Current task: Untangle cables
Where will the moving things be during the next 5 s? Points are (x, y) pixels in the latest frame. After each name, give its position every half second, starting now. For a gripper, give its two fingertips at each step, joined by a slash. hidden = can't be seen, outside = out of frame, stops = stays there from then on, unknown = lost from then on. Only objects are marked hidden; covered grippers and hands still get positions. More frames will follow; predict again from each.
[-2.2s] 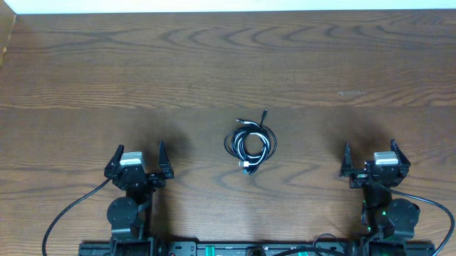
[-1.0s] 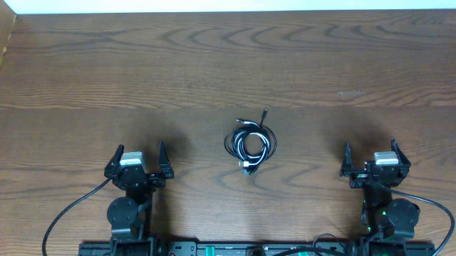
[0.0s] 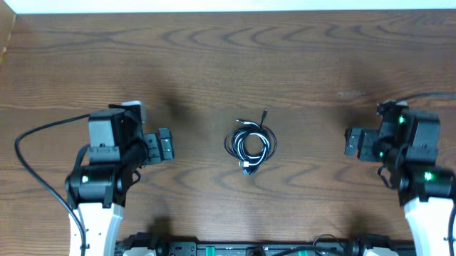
white cable: (252, 144) (252, 144) (252, 144) (263, 139) (274, 134) (271, 124) (252, 127) (251, 124) (255, 119) (269, 124) (269, 133)
black cable: (251, 143) (251, 143) (251, 143) (262, 134) (273, 125) (269, 124) (252, 124) (249, 120) (249, 114) (256, 116) (258, 123)
robot's left gripper: (132, 137)/(169, 134) (162, 110)/(198, 113) (220, 123)/(249, 137) (243, 139)/(244, 139) (270, 117)/(271, 118) (232, 124)/(233, 124) (212, 123)/(214, 123) (232, 114)/(233, 114) (233, 114)/(234, 114) (167, 112)/(168, 111) (181, 105)/(182, 105)
robot's right gripper: (347, 130)/(386, 133) (331, 122)/(365, 121) (286, 130)/(318, 125) (283, 130)/(313, 129) (275, 119)/(298, 118) (285, 112)/(286, 112) (324, 126)/(327, 126) (266, 141)/(285, 131) (268, 146)/(274, 142) (359, 123)/(359, 123) (350, 102)/(366, 109)

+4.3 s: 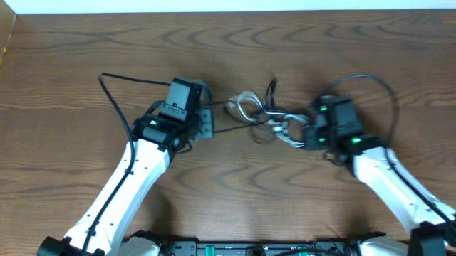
white cable: (269, 121) (269, 129) (269, 137) (275, 135) (284, 126) (255, 144) (249, 149) (259, 145) (266, 134) (272, 118) (295, 111)
black cable: (255, 114) (257, 120) (260, 127) (267, 127) (279, 122) (258, 143) (255, 150) (262, 141) (266, 126) (265, 111) (283, 109)
robot's left gripper: (200, 119)/(201, 119) (140, 107)/(141, 107) (254, 111)/(255, 111) (249, 115)/(250, 115) (220, 133)/(221, 133) (189, 130)/(190, 130) (209, 121)/(236, 127) (252, 128)/(272, 138) (276, 62)/(278, 63) (288, 72)/(289, 72) (217, 96)/(219, 96)
robot's right gripper: (313, 130)/(313, 130) (385, 119)/(391, 123) (295, 120)/(319, 115) (281, 135)/(302, 133) (325, 119)/(325, 119) (410, 80)/(410, 80) (355, 97)/(371, 103) (344, 102)/(359, 107) (320, 105)/(340, 105) (276, 114)/(291, 105) (345, 99)/(345, 99)

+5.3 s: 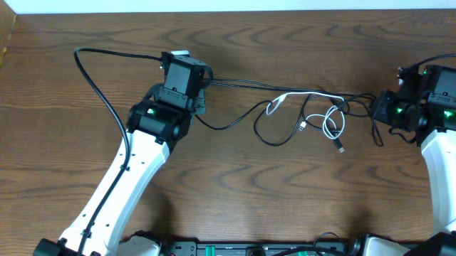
white cable: (316, 112) (218, 126) (218, 126) (218, 126) (218, 118) (218, 109) (225, 97) (245, 88) (257, 93) (255, 105) (253, 116)
black cable: (303, 110) (217, 114) (212, 112) (208, 111) (210, 109) (215, 106) (219, 103) (225, 102) (228, 106) (228, 108) (228, 110)
robot's left gripper: (180, 88)/(181, 88) (141, 60)/(143, 60) (146, 90)/(172, 85) (174, 122)/(188, 122) (166, 119)/(179, 117) (182, 127)/(184, 127) (209, 20)/(211, 21) (266, 4)/(267, 5) (296, 21)/(297, 21) (252, 26)/(256, 27) (267, 31)/(272, 33)
robot's right gripper: (375, 104)/(375, 104) (372, 97)/(382, 102) (307, 110)/(324, 108) (310, 115)/(327, 113) (311, 115)/(328, 113) (311, 114)/(328, 112) (308, 110)/(326, 108) (268, 104)/(280, 91) (265, 74)/(265, 74) (363, 67)/(363, 67) (284, 104)/(300, 95)

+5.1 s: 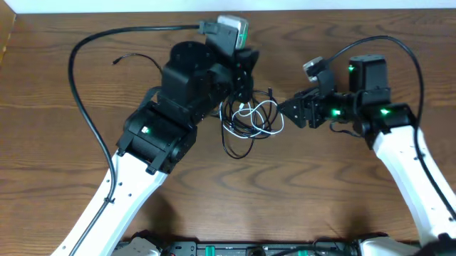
white cable: (253, 119) (253, 119) (253, 117) (254, 73) (263, 45) (241, 86) (235, 94) (233, 95) (233, 95) (234, 78) (259, 77)
black cable: (228, 111) (228, 111) (228, 111) (224, 100) (226, 100) (231, 105) (227, 102) (227, 103) (227, 103) (228, 102) (235, 110)
robot's left gripper: (253, 50)/(257, 52) (217, 96)/(230, 101) (213, 97)/(228, 103) (245, 7)/(246, 7) (256, 25)/(257, 25) outside (217, 51)/(218, 51) (215, 37)/(217, 38) (215, 37)/(217, 38) (190, 23)/(191, 23) (248, 37)/(249, 37)
robot's right gripper: (277, 108)/(292, 100) (296, 122)/(318, 119) (297, 123)/(320, 121) (302, 120)/(324, 118) (302, 119)/(324, 118) (286, 115)/(305, 113) (283, 115)/(302, 113) (262, 128)/(282, 121) (256, 129)/(271, 122) (301, 108)/(301, 108) (280, 110)/(300, 108)

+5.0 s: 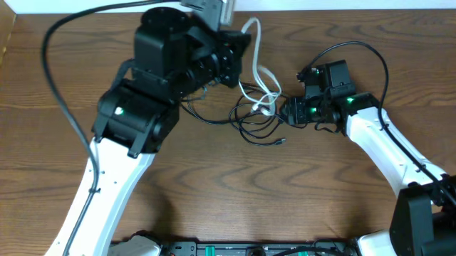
white cable: (259, 77) (294, 87) (311, 112) (321, 127) (316, 129) (313, 133) (312, 138) (310, 138) (378, 122) (434, 112) (433, 116)
robot's left gripper: (248, 37)/(249, 37) (310, 54)/(311, 55) (345, 81)/(349, 83) (216, 68)/(244, 75) (183, 86)/(211, 88) stops
robot's right gripper: (280, 110)/(300, 108) (310, 101)/(340, 99) (375, 107)/(408, 120) (334, 122)/(364, 126) (326, 122)/(346, 120) (311, 134)/(314, 134) (292, 140)/(305, 139) (291, 139)/(305, 139) (362, 92)/(362, 92) outside (440, 87)/outside

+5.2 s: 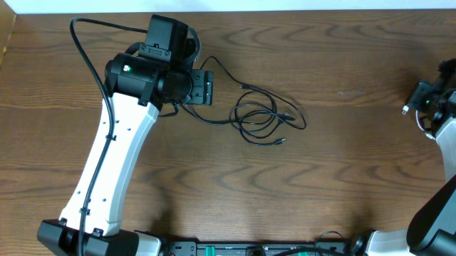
black cable: (237, 108) (237, 108) (270, 102) (313, 94) (349, 86) (331, 97) (326, 98) (326, 98) (325, 99) (316, 103) (305, 108)
robot's left gripper: (182, 88)/(211, 90) (168, 111)/(197, 114) (167, 112)/(196, 114) (176, 113)/(207, 114) (177, 112)/(209, 114) (186, 94)/(218, 95) (194, 96)/(228, 99) (184, 101)/(218, 104) stops
robot's right gripper: (414, 87)/(433, 94) (297, 113)/(317, 107) (288, 114)/(288, 114) (395, 5)/(395, 5) outside (317, 34)/(317, 34) (307, 85)/(327, 83) (283, 99)/(304, 93) (279, 108)/(302, 99) (260, 119)/(260, 119) (234, 124)/(234, 124)

